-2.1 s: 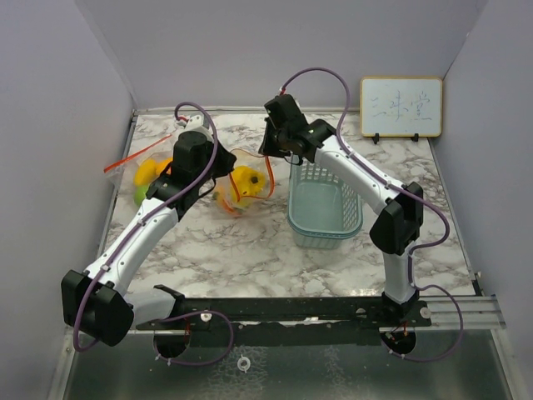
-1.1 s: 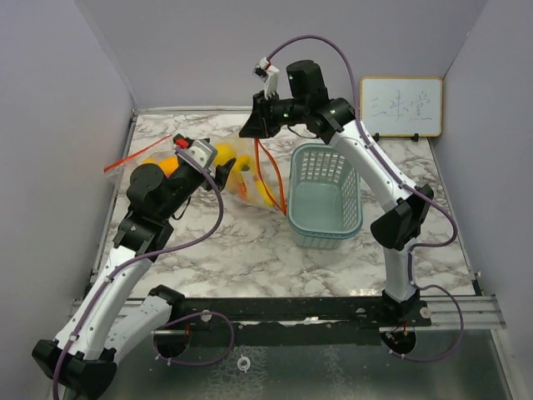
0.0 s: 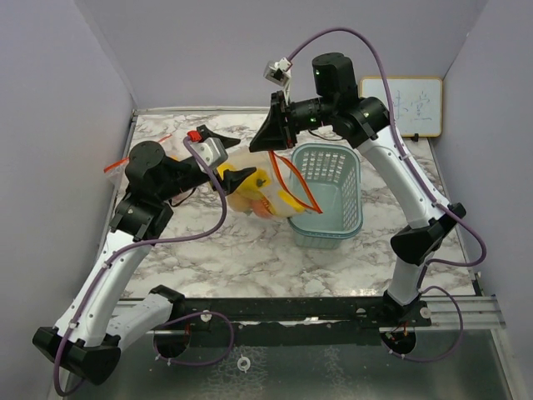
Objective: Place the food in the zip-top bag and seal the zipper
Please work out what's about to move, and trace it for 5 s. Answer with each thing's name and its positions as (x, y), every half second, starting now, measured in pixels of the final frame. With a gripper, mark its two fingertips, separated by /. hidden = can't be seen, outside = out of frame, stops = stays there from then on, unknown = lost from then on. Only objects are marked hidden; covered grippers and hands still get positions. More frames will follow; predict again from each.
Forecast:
clear zip-top bag of food with orange zipper: (265, 185) (267, 187) (268, 185) (269, 182) (270, 179) (268, 177) (270, 179) (270, 179) (272, 180) (271, 178) (265, 174)
robot's left gripper: (243, 142)/(257, 168) (254, 147)/(264, 171) (267, 161)/(267, 161) (265, 156)/(265, 156) (263, 155)/(263, 156) (262, 157)/(262, 157) (262, 158)/(262, 158) (262, 157)/(262, 157) (266, 150)/(269, 158) (273, 154)/(273, 154) (268, 137)/(268, 137)
robot's right gripper: (249, 148)/(249, 146) (253, 151)/(253, 149) (255, 152)/(255, 150) (255, 149)/(263, 129) (272, 138)/(278, 114) (269, 145)/(271, 124) (264, 140)/(264, 137) (267, 144)/(267, 143) (268, 146)/(267, 144) (268, 146)/(268, 144) (267, 141)/(267, 139)

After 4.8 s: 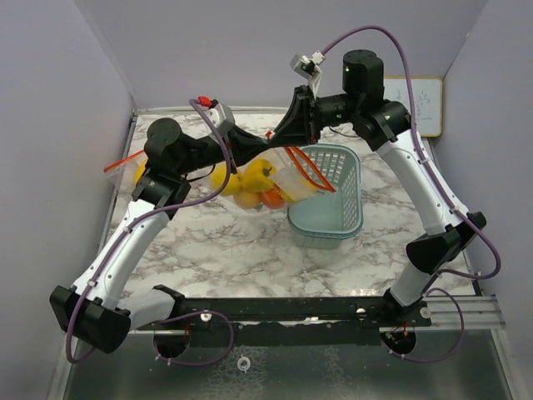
clear zip-top bag of food with orange zipper: (268, 175) (259, 172) (261, 163) (261, 162) (262, 162) (259, 165) (259, 168) (272, 168) (279, 168) (278, 165) (270, 162)
robot's left gripper: (270, 141)/(270, 141) (265, 135)/(265, 135) (260, 126)/(260, 127) (261, 125)/(261, 126) (261, 126)/(261, 126) (261, 127)/(261, 127) (262, 130)/(262, 130) (267, 126)/(271, 135) (276, 122)/(281, 138) (279, 122)/(279, 122) (273, 117)/(273, 117)
robot's right gripper: (268, 144)/(268, 142) (269, 136)/(269, 134) (269, 135)/(276, 116) (265, 122)/(267, 103) (260, 119)/(259, 110) (260, 121)/(260, 120) (270, 124)/(270, 122) (278, 123)/(277, 122) stops

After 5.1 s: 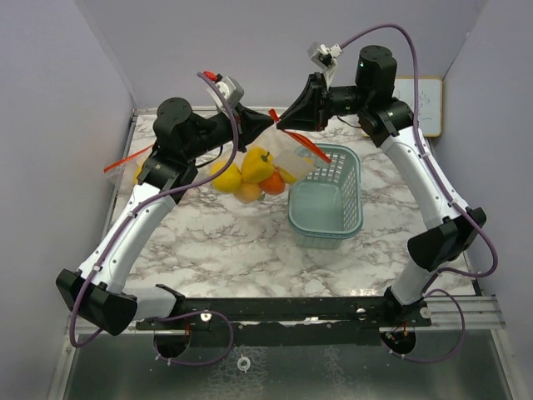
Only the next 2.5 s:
clear zip-top bag of food with orange zipper: (268, 162) (240, 139) (237, 138) (228, 152) (217, 167) (213, 173)
robot's left gripper: (271, 116)/(271, 116) (242, 90)/(243, 90) (233, 88)/(233, 88) (226, 117)/(226, 117) (206, 138)/(237, 139) (186, 153)/(217, 145)
robot's right gripper: (278, 124)/(278, 123) (290, 143)/(290, 141) (298, 147)/(309, 135) (307, 134)/(331, 127) stops

